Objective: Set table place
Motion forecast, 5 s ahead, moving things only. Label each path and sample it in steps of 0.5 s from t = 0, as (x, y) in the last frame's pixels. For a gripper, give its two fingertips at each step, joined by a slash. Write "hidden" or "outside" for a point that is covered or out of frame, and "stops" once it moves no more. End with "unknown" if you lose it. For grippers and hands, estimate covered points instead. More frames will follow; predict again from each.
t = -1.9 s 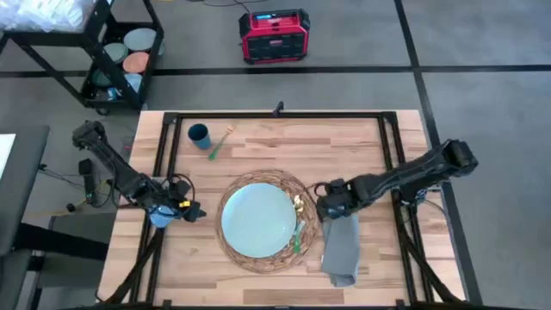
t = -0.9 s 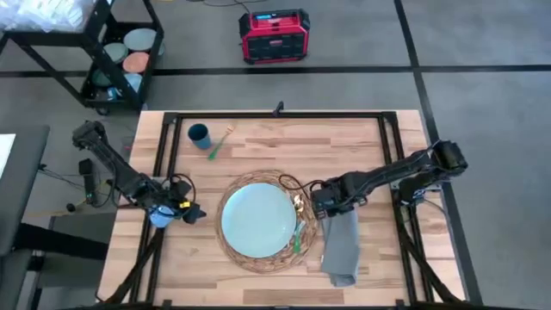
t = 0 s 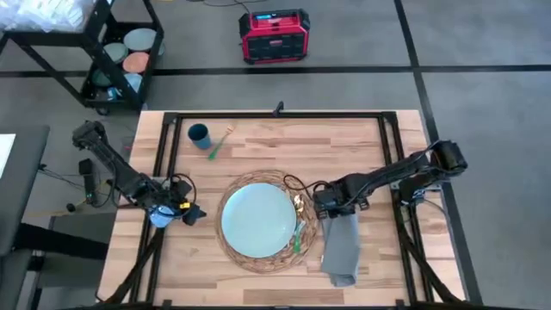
right gripper: (327, 215)/(326, 213) (323, 219)/(322, 217) (319, 219)/(318, 217) (322, 234)/(321, 231) (323, 245)/(321, 242) (323, 252)/(322, 249) (329, 271)/(327, 269) (324, 273)/(322, 271) (326, 275)/(324, 272) stops

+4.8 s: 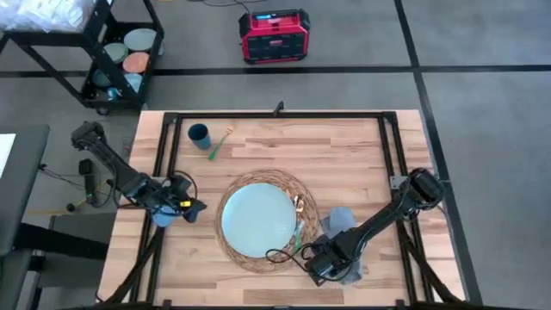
gray cloth napkin: (341, 245) (342, 251) (342, 256) (343, 261) (345, 245) (347, 227) (346, 205) (346, 196) stops
light blue plate: (258, 220) (258, 220) (258, 220) (258, 220) (255, 217) (251, 214) (246, 212) stops
gold spoon with green handle: (298, 224) (298, 224) (298, 224) (298, 224) (298, 222) (299, 219) (299, 214) stops
wooden chopstick: (290, 212) (290, 212) (290, 212) (290, 212) (290, 211) (288, 202) (284, 178) (282, 169) stops
right gripper: (325, 276)/(322, 269) (330, 280)/(326, 273) (335, 285)/(330, 277) (339, 290)/(334, 281) (332, 265)/(327, 254) (325, 232)/(320, 221) (320, 187)/(315, 177) (306, 170)/(300, 159) (292, 172)/(286, 162) (288, 178)/(282, 168) (285, 181)/(280, 172)

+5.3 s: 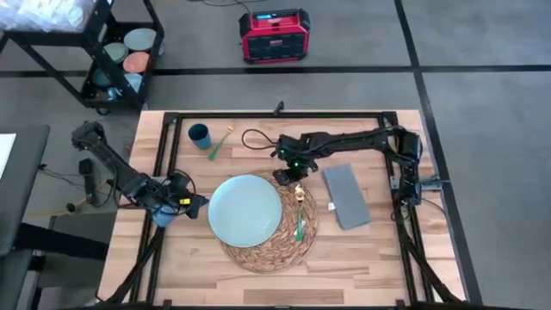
wooden chopstick: (282, 169) (282, 169) (282, 169) (276, 171) (283, 196) (286, 202) (288, 207) (290, 212) (290, 212) (289, 215) (288, 219)
right gripper: (286, 180)/(281, 171) (284, 179)/(282, 174) (285, 178)/(283, 176) (282, 176)/(280, 173) (286, 201)/(284, 199) (287, 206)/(286, 204) (289, 211)/(287, 209) (290, 215)/(288, 213) (289, 217)/(287, 214) (288, 219)/(286, 216) (287, 223)/(285, 220)

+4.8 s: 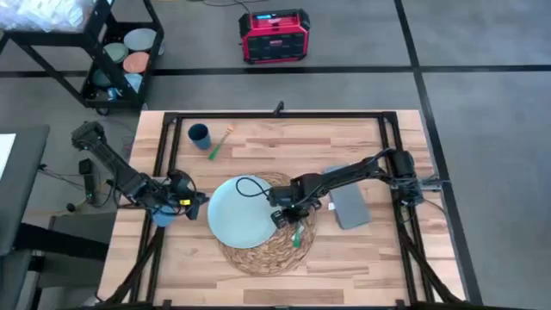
wooden chopstick: (288, 216) (287, 222) (286, 230) (287, 233) (287, 232) (287, 232) (285, 237) (285, 238) (290, 233) (294, 227) (294, 227)
right gripper: (288, 220)/(286, 217) (286, 227)/(284, 224) (286, 237)/(284, 234) (286, 234)/(284, 232) (285, 230)/(284, 227) (286, 231)/(284, 228) (284, 234)/(282, 231) (283, 235)/(281, 232) (285, 230)/(282, 227) (286, 226)/(282, 220) (286, 221)/(280, 214)

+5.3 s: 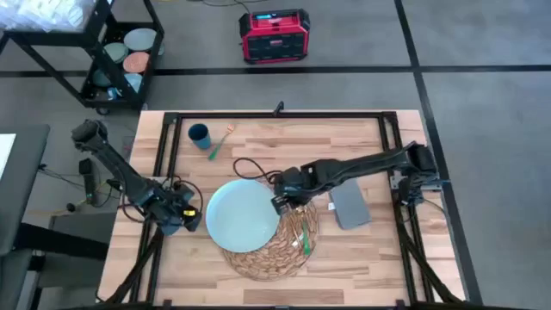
gray cloth napkin: (346, 196) (346, 196) (346, 196) (346, 196) (346, 196) (346, 196) (343, 195) (331, 183) (331, 183) (328, 183) (318, 177)
light blue plate: (242, 215) (243, 215) (251, 216) (258, 217) stops
left gripper: (198, 220)/(200, 217) (202, 224)/(205, 220) (209, 224)/(211, 220) (216, 224)/(218, 220) (219, 236)/(220, 232) (219, 225)/(220, 221) (218, 218)/(219, 214) (216, 222)/(217, 219) (211, 228)/(212, 224) (211, 229)/(212, 226) (215, 227)/(216, 224)
right gripper: (287, 211)/(282, 203) (300, 206)/(294, 198) (303, 205)/(298, 197) (307, 204)/(302, 196) (334, 207)/(329, 199) (338, 201)/(333, 193) (324, 185)/(319, 178) (303, 145)/(299, 136) (304, 168)/(298, 159) (315, 176)/(311, 170) (314, 168)/(312, 164)

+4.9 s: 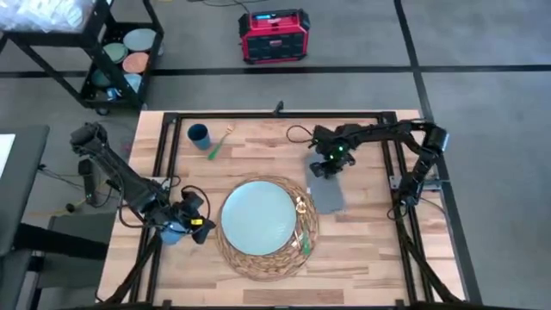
gray cloth napkin: (324, 183) (293, 152) stops
left gripper: (215, 227)/(216, 224) (215, 227)/(216, 224) (222, 209)/(223, 206) (252, 164)/(253, 159) (278, 157)/(284, 150) (284, 162)/(293, 154) (277, 160)/(284, 153) (279, 150)/(286, 145) (277, 147)/(284, 143) (272, 137)/(281, 133) (276, 150)/(284, 146)
right gripper: (320, 174)/(318, 170) (289, 145)/(287, 140) (290, 141)/(284, 133) (344, 134)/(334, 122) (382, 138)/(368, 119) (397, 147)/(378, 123) (399, 152)/(376, 128) (401, 155)/(375, 130) (403, 161)/(373, 135) (405, 167)/(371, 141) (407, 169)/(369, 143)

